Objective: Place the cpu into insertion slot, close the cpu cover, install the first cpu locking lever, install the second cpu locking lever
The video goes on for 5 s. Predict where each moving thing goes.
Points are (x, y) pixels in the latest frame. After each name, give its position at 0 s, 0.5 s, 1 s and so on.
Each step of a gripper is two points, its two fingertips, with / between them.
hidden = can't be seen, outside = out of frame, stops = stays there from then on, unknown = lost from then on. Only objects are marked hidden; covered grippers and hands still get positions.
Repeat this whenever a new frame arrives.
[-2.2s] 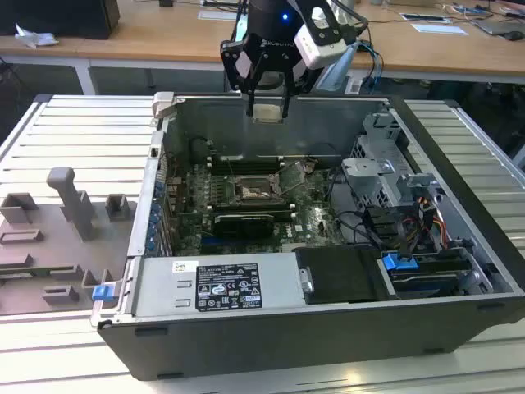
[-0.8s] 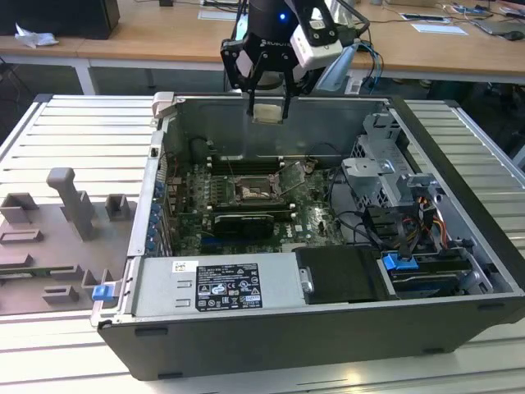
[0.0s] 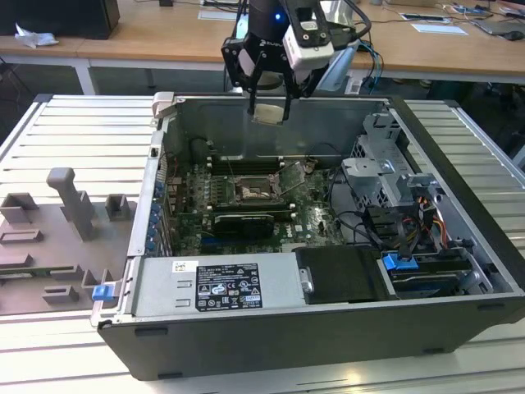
gripper: (283, 120)/(255, 115) (284, 120)/(255, 115) (284, 121)/(256, 115) (285, 122)/(257, 115) (285, 123)/(258, 114) (285, 124)/(259, 114) (285, 125)/(260, 114) (285, 126)/(262, 114) (285, 127)/(262, 115) (285, 129)/(262, 118) (284, 135)/(262, 123)

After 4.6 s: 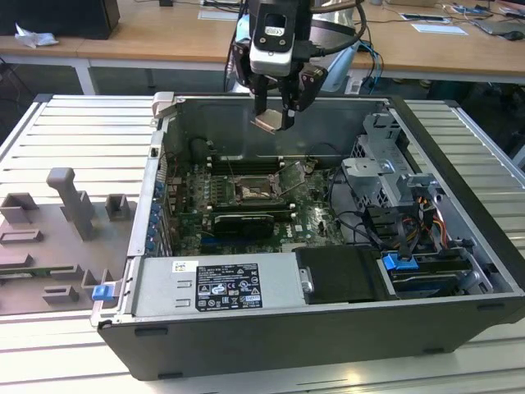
square silver CPU: (271, 121) (271, 124) (272, 127) (272, 127) (272, 128) stops
gripper: (285, 130)/(262, 119) (284, 136)/(263, 123) (284, 137)/(264, 124) (284, 138)/(264, 124) (283, 138)/(264, 125) (283, 139)/(264, 125) stops

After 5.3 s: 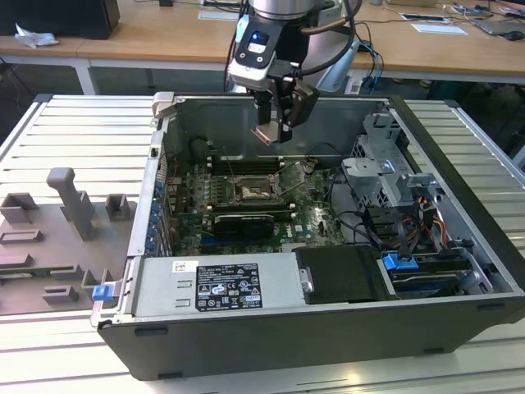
square silver CPU: (272, 132) (272, 133) (272, 133) (272, 134) (272, 136) (272, 137) (272, 139) (272, 140) stops
gripper: (282, 143)/(265, 128) (282, 144)/(266, 129) (282, 144)/(266, 129) (282, 146)/(267, 130) (281, 147)/(268, 131) (280, 149)/(269, 132) (280, 150)/(269, 133) (280, 152)/(269, 135) stops

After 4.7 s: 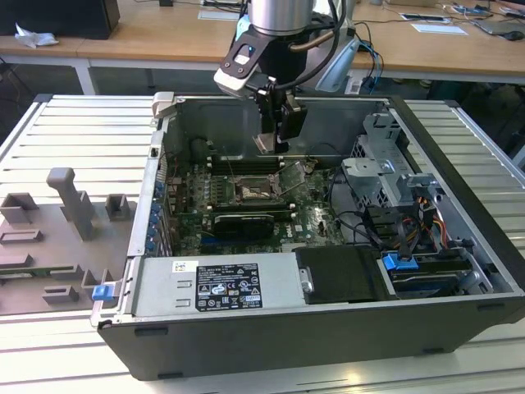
square silver CPU: (272, 143) (272, 143) (272, 144) (272, 145) (272, 146) (271, 148) (271, 150) (270, 152) (270, 154) stops
gripper: (279, 154)/(269, 137) (279, 155)/(269, 138) (279, 156)/(268, 139) (279, 157)/(268, 140) (279, 158)/(268, 141) (279, 159)/(268, 143) (278, 161)/(268, 145) (277, 163)/(268, 147) (276, 165)/(268, 148) stops

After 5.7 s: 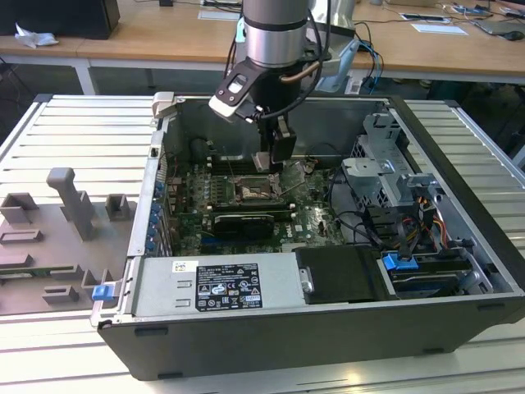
square silver CPU: (268, 161) (267, 165) (264, 168) (261, 170) (260, 172) (259, 176) (256, 179) (255, 180) (255, 182) stops
gripper: (275, 173)/(268, 156) (273, 178)/(268, 161) (271, 181)/(266, 163) (266, 182)/(262, 165) (265, 184)/(261, 167) (263, 188)/(259, 171) (259, 189)/(256, 173) (258, 191)/(255, 174) (258, 193)/(255, 177) stops

